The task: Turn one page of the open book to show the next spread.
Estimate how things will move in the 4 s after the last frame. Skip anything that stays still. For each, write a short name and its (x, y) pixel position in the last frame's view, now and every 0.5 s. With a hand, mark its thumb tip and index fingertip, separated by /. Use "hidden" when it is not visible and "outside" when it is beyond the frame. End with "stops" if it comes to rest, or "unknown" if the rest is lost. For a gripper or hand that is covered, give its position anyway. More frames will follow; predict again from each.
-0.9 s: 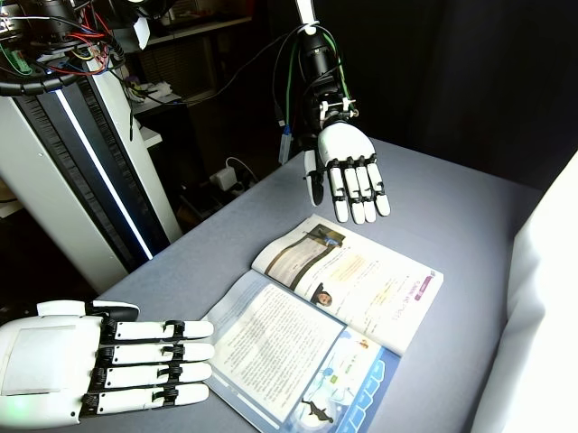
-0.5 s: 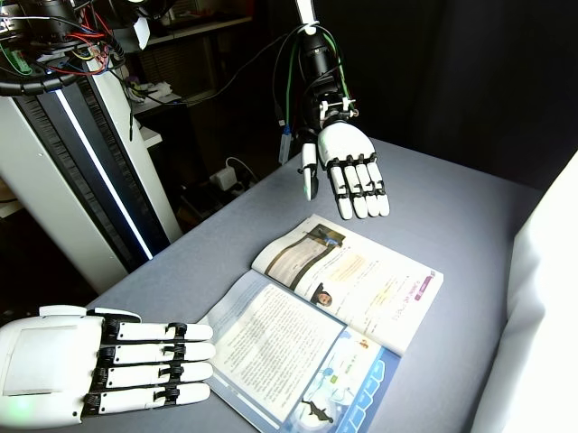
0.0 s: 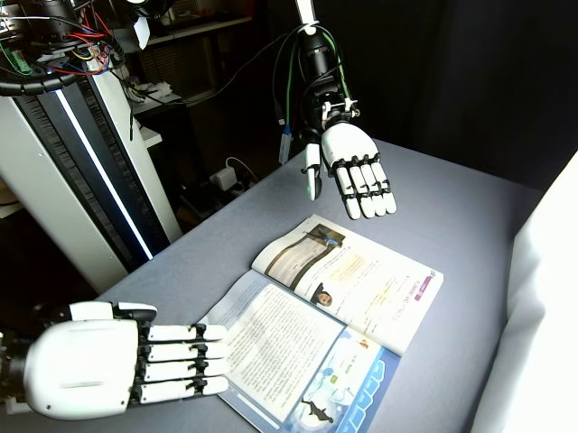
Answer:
printed book page: (293, 355) (293, 355) (298, 353) (317, 343) (331, 317) (345, 290) (350, 277) stops
left white robot hand: (154, 311)/(225, 332) (169, 320)/(232, 343) (180, 314)/(241, 335) (200, 297)/(263, 313) (223, 242)/(286, 243) (245, 186)/(309, 172) (246, 158)/(313, 136) (224, 199)/(297, 190) (200, 257)/(274, 271)
right white robot hand: (313, 198)/(356, 217) (322, 198)/(359, 216) (321, 197)/(360, 213) (321, 197)/(358, 214) (321, 196)/(360, 213) (322, 195)/(363, 212) (322, 194)/(364, 210) (323, 191)/(365, 204) (318, 195)/(361, 204)

